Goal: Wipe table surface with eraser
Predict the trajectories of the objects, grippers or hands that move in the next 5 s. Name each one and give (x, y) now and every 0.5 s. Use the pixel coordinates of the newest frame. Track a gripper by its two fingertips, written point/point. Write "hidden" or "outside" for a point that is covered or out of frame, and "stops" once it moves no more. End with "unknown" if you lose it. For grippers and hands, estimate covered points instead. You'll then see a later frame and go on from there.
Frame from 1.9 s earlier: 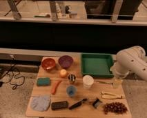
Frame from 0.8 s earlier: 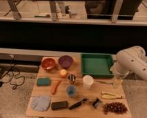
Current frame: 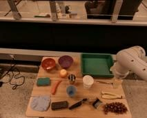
robot's right gripper: (115, 87)/(111, 70) (115, 87)/(111, 70) (115, 87)/(111, 70) (110, 91)/(105, 74) (99, 99)/(91, 82) (94, 108)/(84, 89) (86, 116)/(75, 99) (79, 117)/(68, 100) (79, 117)/(68, 100) outside/(64, 102) outside/(51, 105)

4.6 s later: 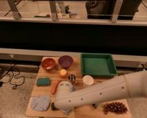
black rectangular eraser: (60, 105) (60, 105) (60, 105) (60, 105) (60, 105) (60, 105) (60, 105) (60, 106) (60, 106) (59, 107) (63, 108)
robot's right gripper: outside/(61, 103) outside/(50, 105) outside/(50, 103) (60, 114)/(52, 98) (62, 115)/(57, 99) (62, 115)/(57, 99) (62, 115)/(57, 99) (62, 115)/(57, 99) (61, 113)/(57, 101) (60, 109)/(59, 105) (62, 107)/(61, 104)

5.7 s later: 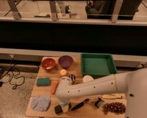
black rectangular eraser: (63, 109) (62, 109) (61, 108) (61, 107) (60, 106) (58, 105) (59, 107) (60, 108) (61, 107) (59, 107) (59, 109)
robot's right gripper: (63, 107)/(61, 104) (61, 108)/(60, 105) (61, 107)/(59, 104) (61, 106)/(60, 102) (61, 104)/(59, 101) (57, 105)/(56, 101) (58, 106)/(56, 102) (60, 108)/(58, 104) (62, 105)/(60, 102) (59, 106)/(57, 103) (58, 109)/(56, 106)

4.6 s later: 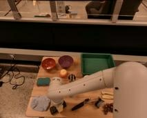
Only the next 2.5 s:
black rectangular eraser: (58, 108) (59, 109) (61, 108) (60, 106) (59, 106) (57, 107)
robot's right gripper: (58, 107)/(56, 104) (59, 109)/(57, 105) (61, 107)/(59, 104) (61, 105)/(59, 102) (58, 105)/(56, 102) (58, 107)/(56, 104)

